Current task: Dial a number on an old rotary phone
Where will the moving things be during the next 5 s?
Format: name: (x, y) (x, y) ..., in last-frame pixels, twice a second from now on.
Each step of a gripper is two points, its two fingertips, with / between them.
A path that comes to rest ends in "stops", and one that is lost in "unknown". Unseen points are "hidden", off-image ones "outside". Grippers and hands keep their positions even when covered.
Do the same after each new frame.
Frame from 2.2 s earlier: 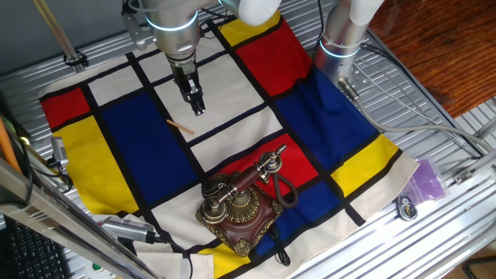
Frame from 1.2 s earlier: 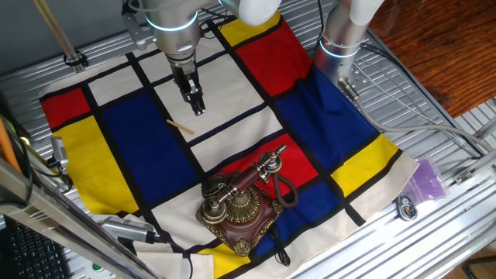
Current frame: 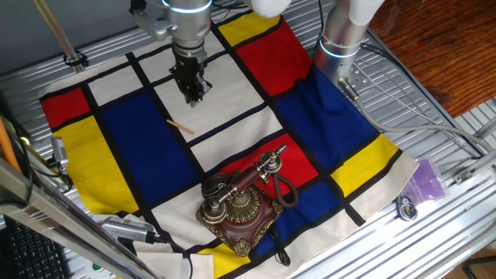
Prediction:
gripper: (195, 105)/(190, 102) (192, 104)/(192, 104) (190, 103)/(190, 103) (179, 101)/(179, 101) (168, 105)/(168, 105) (166, 111)/(166, 111) (166, 109)/(166, 109) (165, 110)/(165, 110) (166, 109)/(165, 110) (168, 116)/(163, 119) (175, 122)/(171, 125)

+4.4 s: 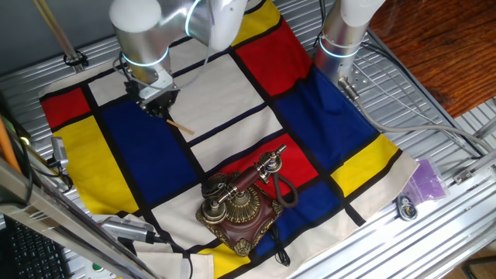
gripper: (167, 113)/(162, 116) (174, 119)/(169, 123) (178, 123)/(173, 126) stops

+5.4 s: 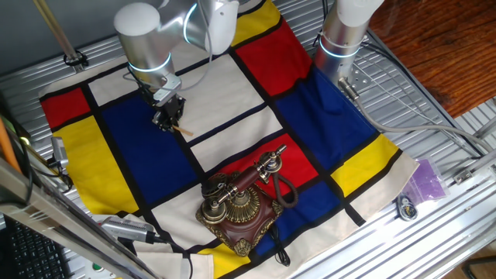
small wooden stick: (180, 129) (178, 129) (177, 129) (178, 129) (182, 138) (184, 139) (186, 141) (188, 143) (188, 143) (194, 144) (202, 150)
gripper: (177, 126)/(173, 130) (176, 127)/(174, 128) (175, 126)/(174, 127) (176, 124)/(175, 125) (181, 130)/(180, 130) (187, 135)/(185, 136) (187, 135)/(185, 136) (187, 135)/(185, 136) (187, 135)/(185, 136) (193, 139)/(191, 140) (202, 141)/(200, 142)

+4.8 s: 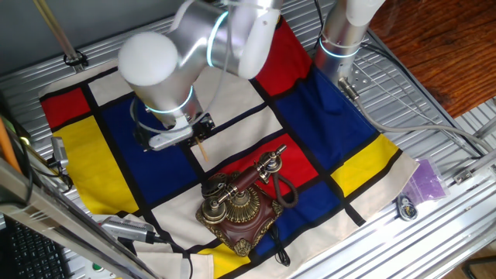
small wooden stick: (201, 147) (205, 154) (205, 156) (205, 153) (206, 153) (206, 154) (206, 154) (205, 154) (201, 159) (201, 166) (203, 172)
gripper: (199, 140)/(197, 141) (204, 146)/(202, 147) (204, 148)/(202, 149) (203, 147)/(201, 148) (203, 147)/(201, 148) (203, 148)/(201, 149) (203, 147)/(201, 149) (203, 147)/(201, 148) (202, 148)/(200, 149) (196, 157)/(194, 159) (199, 163)/(197, 164)

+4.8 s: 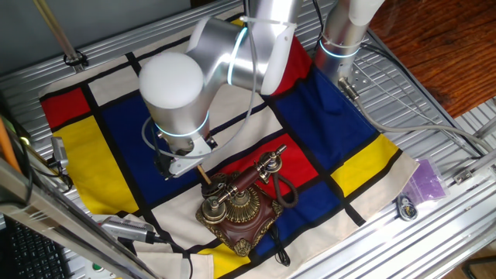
small wooden stick: (202, 171) (205, 173) (208, 175) (210, 176) (210, 176) (209, 176) (210, 176) (211, 176) (213, 176) (215, 178) (215, 180)
gripper: (199, 163)/(197, 164) (200, 164)/(198, 165) (205, 165)/(203, 166) (206, 166)/(204, 167) stops

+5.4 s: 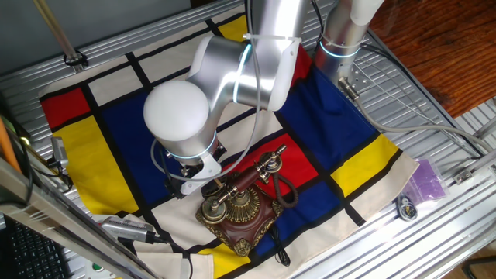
small wooden stick: (215, 180) (216, 181) (215, 179) (214, 179) (212, 179) (210, 180) (209, 180) stops

